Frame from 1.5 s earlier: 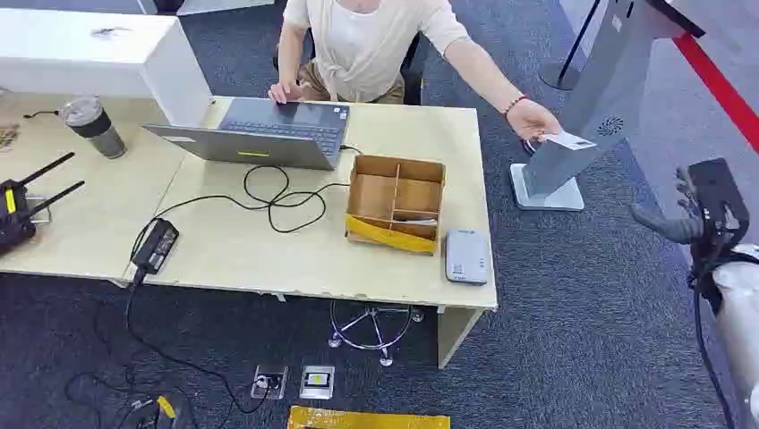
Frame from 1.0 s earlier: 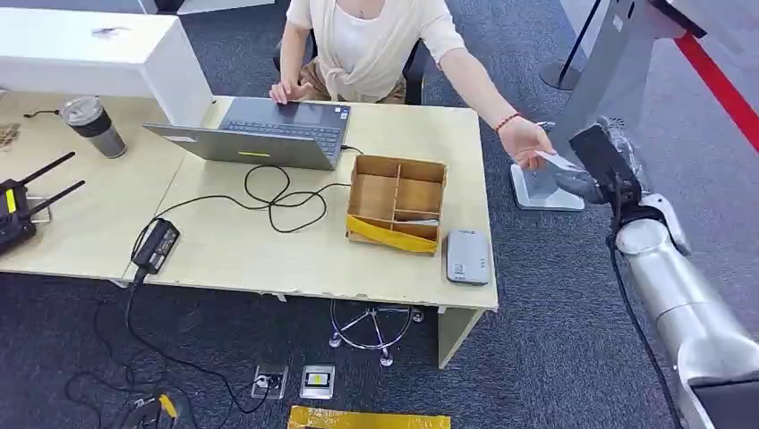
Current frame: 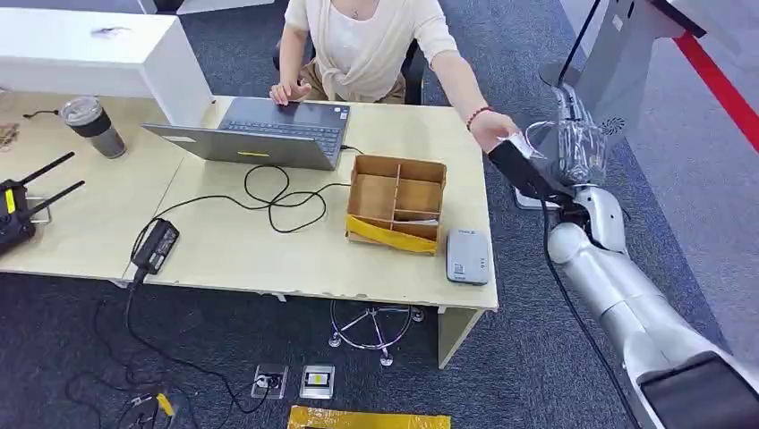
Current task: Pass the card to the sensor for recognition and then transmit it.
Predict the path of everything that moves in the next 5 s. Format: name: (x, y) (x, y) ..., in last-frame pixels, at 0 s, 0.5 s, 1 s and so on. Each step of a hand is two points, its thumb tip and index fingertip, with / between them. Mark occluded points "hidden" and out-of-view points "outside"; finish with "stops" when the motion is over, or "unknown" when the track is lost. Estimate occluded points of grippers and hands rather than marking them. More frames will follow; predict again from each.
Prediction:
white ID card: (522, 146) (516, 149) (510, 153) (500, 178) (490, 212) (482, 241) (476, 253) (475, 259) (477, 262) (475, 265) (471, 269)
robot hand: (529, 159)/(557, 88) (520, 159)/(536, 111) (511, 159)/(514, 134) (498, 182)/(495, 166) (491, 217)/(489, 201) (483, 247)/(480, 231) (478, 259)/(476, 244) (476, 265)/(473, 251) (477, 267)/(474, 253) (475, 271)/(474, 258) (472, 275)/(471, 261)
human hand on the right: (518, 135)/(510, 155) (460, 113)/(455, 131) (403, 92)/(399, 107) outside (369, 2)/(362, 8) (346, 37)/(343, 51) (362, 52)/(354, 63) (373, 36)/(363, 44) (431, 27)/(434, 39) (345, 55)/(337, 69) (381, 77)/(382, 92)

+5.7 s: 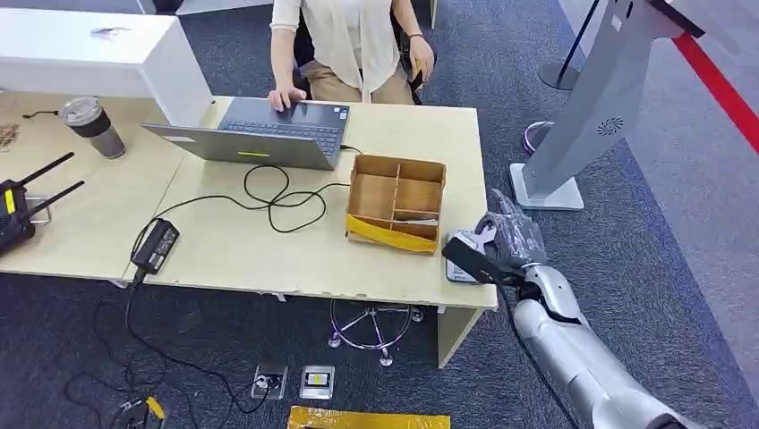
white ID card: (477, 238) (463, 205) (449, 171) (435, 137) (431, 142) (405, 141) (396, 143) stops
robot hand: (478, 243)/(477, 229) (465, 212)/(463, 197) (452, 181)/(449, 166) (439, 150)/(435, 135) (438, 156)/(434, 142) (447, 170)/(432, 108) (464, 165)/(465, 90) (468, 182)/(486, 116) (468, 206)/(502, 151) (467, 234)/(503, 172) (463, 250)/(497, 187)
human hand on the left: (302, 97)/(288, 108) (347, 107)/(338, 126) (391, 117)/(389, 144) (435, 127)/(439, 162) (434, 133)/(440, 167) (409, 136)/(398, 149) (367, 97)/(361, 108) (360, 89)/(360, 99) (362, 91)/(367, 100) stops
human hand on the right: (414, 71)/(421, 81) (415, 78)/(425, 87) (416, 85)/(430, 94) (417, 91)/(434, 101) (415, 94)/(429, 104) (411, 93)/(425, 104) (393, 91)/(402, 103) (387, 91)/(394, 103) stops

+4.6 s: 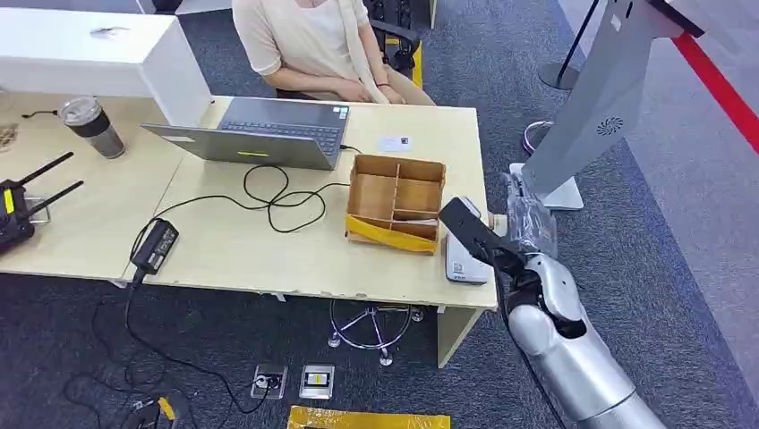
robot hand: (467, 239)/(503, 175) (461, 252)/(496, 190) (446, 244)/(475, 176) (431, 238)/(454, 168) (418, 242)/(437, 175) (418, 243)/(437, 178) (418, 244)/(438, 181) (418, 245)/(438, 183) (416, 243)/(436, 182) (414, 242)/(434, 181) (408, 242)/(426, 185)

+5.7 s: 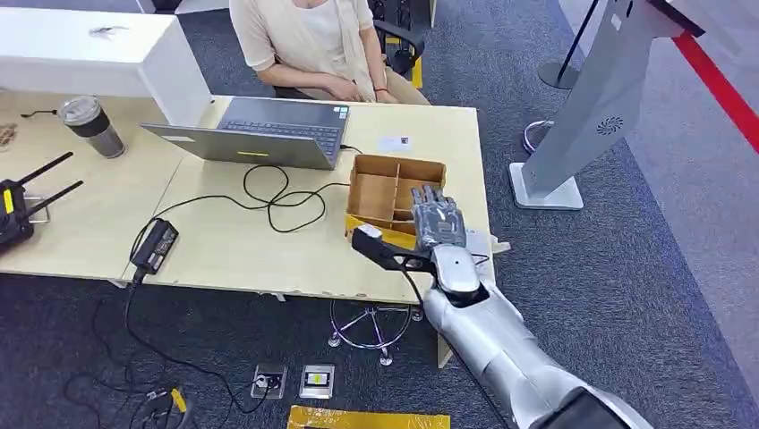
cardboard box with dividers: (396, 203) (396, 203) (396, 203) (396, 204) (395, 206) (395, 209) (395, 210) (395, 210) (395, 215) (395, 221) (396, 225)
robot hand: (400, 243)/(415, 191) (403, 237)/(419, 185) (407, 235)/(426, 183) (405, 238)/(422, 186) (401, 243)/(416, 191) (397, 248)/(410, 197) (397, 249)/(409, 198) (397, 249)/(409, 197) (405, 246)/(414, 207) (412, 243)/(418, 216) (419, 241)/(423, 220)
human hand on the right: (378, 96)/(387, 103) (378, 96)/(387, 103) (378, 96)/(387, 103) (374, 107)/(383, 114) (364, 135)/(375, 141) (355, 162)/(366, 168) (338, 87)/(330, 100) (356, 88)/(359, 101) (359, 92)/(363, 102) (362, 96)/(366, 104) (363, 97)/(368, 104)

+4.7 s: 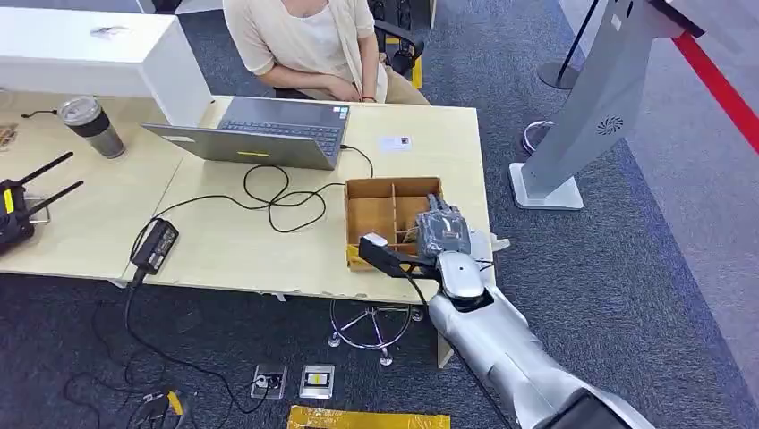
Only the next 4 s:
yellowish card: (419, 230) (422, 229) (431, 190) (439, 152) (442, 137) (440, 131) (419, 124) (376, 123) (378, 126)
robot hand: (415, 242)/(420, 220) (421, 241)/(425, 219) (433, 201)/(437, 177) (445, 162)/(449, 135) (448, 146)/(454, 118) (444, 142)/(450, 111) (438, 143)/(446, 96) (439, 150)/(449, 77) (439, 152)/(449, 79)
human hand on the left: (355, 89)/(359, 101) (355, 89)/(359, 101) (354, 89)/(358, 101) (352, 90)/(357, 101) (350, 91)/(356, 101) (349, 91)/(355, 101) (349, 92)/(355, 101) (351, 92)/(357, 101) (336, 88)/(340, 97)
human hand on the right: (363, 97)/(368, 104) (363, 97)/(368, 104) (372, 86)/(376, 95) (381, 75)/(385, 86) (405, 110)/(418, 121) (430, 124)/(447, 120) (414, 121)/(426, 118) (378, 110)/(383, 120) (315, 87)/(311, 97)

